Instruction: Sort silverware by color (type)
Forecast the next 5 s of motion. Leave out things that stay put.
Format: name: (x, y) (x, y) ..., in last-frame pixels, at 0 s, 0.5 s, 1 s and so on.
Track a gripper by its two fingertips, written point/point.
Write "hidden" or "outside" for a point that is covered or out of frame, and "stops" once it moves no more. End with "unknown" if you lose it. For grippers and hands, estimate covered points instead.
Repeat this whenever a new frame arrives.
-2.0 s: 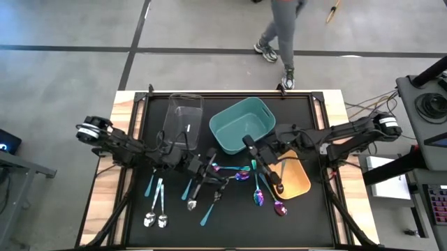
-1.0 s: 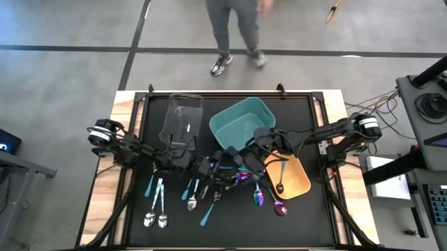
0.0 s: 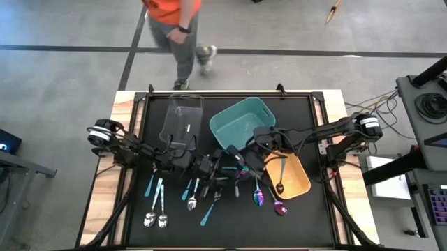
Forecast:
silver spoon: (237, 182) (251, 164) (231, 149) (228, 151) (228, 151) (228, 150) (218, 136) (194, 118) (184, 114) stops
left gripper: (230, 174)/(223, 187) (217, 158)/(208, 178) (220, 149)/(211, 179) (227, 158)/(221, 182) (228, 153)/(223, 180) (229, 149)/(226, 166) (219, 134)/(218, 138) (196, 115)/(195, 120) (187, 111)/(186, 115) stops
right gripper: (236, 178)/(239, 180) (249, 160)/(251, 164) (227, 141)/(229, 144) (226, 141)/(227, 144) (226, 140)/(227, 144) (227, 137)/(228, 145) (231, 131)/(231, 143) (234, 127)/(233, 139) stops

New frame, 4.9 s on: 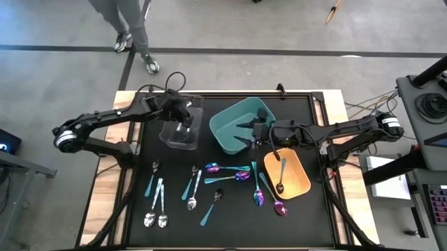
silver spoon: (184, 116) (183, 121) (182, 122) (182, 123) stops
left gripper: (187, 114)/(186, 118) (186, 118)/(185, 122) (185, 119)/(185, 124) (185, 120)/(184, 124) (185, 122)/(185, 126) (186, 124)/(185, 128) (188, 123)/(182, 129) (189, 123)/(181, 130) (190, 118)/(183, 129) (193, 138)/(185, 153) (193, 154)/(184, 173)
right gripper: (236, 125)/(233, 136) (236, 125)/(233, 136) (236, 125)/(233, 136) (236, 125)/(233, 136) (236, 125)/(233, 136) (236, 125)/(233, 136) (237, 125)/(233, 135) (237, 125)/(233, 135) (237, 125)/(234, 135) (237, 138)/(235, 149) (229, 152)/(230, 164)

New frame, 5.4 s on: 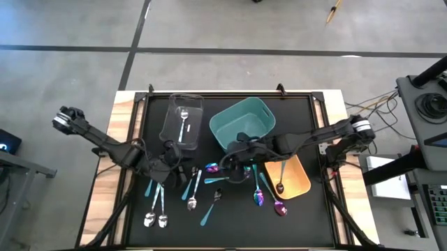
left gripper: (191, 163)/(182, 183) (193, 169)/(177, 191) (194, 174)/(182, 197) (200, 176)/(192, 198) (206, 177)/(203, 197) (213, 176)/(210, 196) (219, 175)/(217, 195) (225, 175)/(222, 192) (223, 174)/(222, 189) stops
right gripper: (219, 162)/(223, 174) (219, 166)/(221, 178) (224, 176)/(226, 188) (232, 174)/(235, 186) (239, 166)/(241, 179) (244, 160)/(244, 174) (247, 157)/(248, 171) stops

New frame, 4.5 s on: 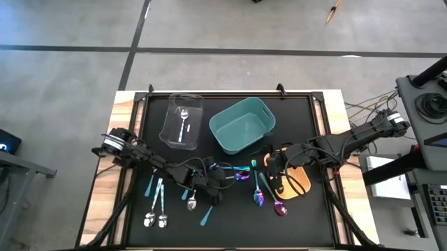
iridescent spoon: (229, 178) (229, 178) (229, 178) (229, 178) (229, 178) (229, 178) (229, 177) (229, 177) (229, 177) (226, 159) (229, 130)
left gripper: (221, 174)/(221, 188) (220, 174)/(220, 188) (219, 174)/(219, 187) (221, 176)/(221, 184) (221, 176)/(221, 183) (221, 177)/(221, 182) (221, 177)/(221, 181) (221, 177)/(221, 181) (220, 177)/(221, 180) (218, 159)/(220, 163) (225, 130)/(227, 134)
right gripper: (248, 155)/(249, 169) (248, 155)/(249, 169) (248, 155)/(249, 169) (248, 155)/(249, 169) (248, 155)/(249, 169) (248, 155)/(249, 169) (248, 155)/(249, 169) (248, 155)/(249, 169) (248, 155)/(249, 169) (249, 155)/(250, 169) (258, 151)/(260, 166)

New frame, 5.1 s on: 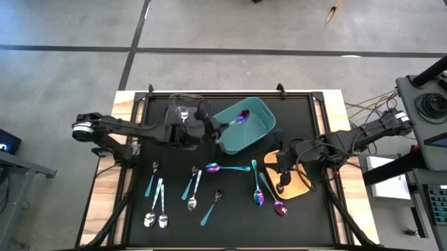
iridescent spoon: (230, 124) (235, 107) (246, 111) (244, 114) (239, 117) (240, 119) (239, 120) (238, 121) (238, 121) (238, 122) (238, 127)
left gripper: (227, 124)/(228, 128) (234, 107)/(235, 110) (244, 111)/(245, 114) (242, 114)/(243, 116) (236, 116)/(237, 120) (237, 119)/(239, 122) (236, 120)/(238, 123) (235, 121)/(237, 124) (235, 120)/(237, 124) (234, 120)/(236, 127) (233, 125)/(235, 136)

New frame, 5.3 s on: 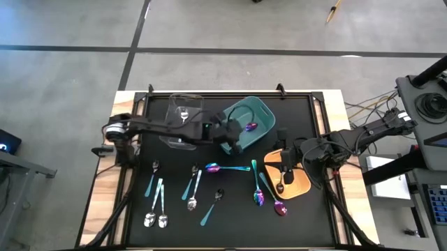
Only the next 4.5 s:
left gripper: (232, 128)/(234, 141) (213, 161)/(211, 175) (195, 185)/(187, 199) (182, 181)/(173, 193) (171, 178)/(160, 189) (166, 179)/(155, 188) (168, 180)/(157, 189) (167, 180)/(156, 189) (164, 179)/(153, 187) (162, 178)/(152, 186)

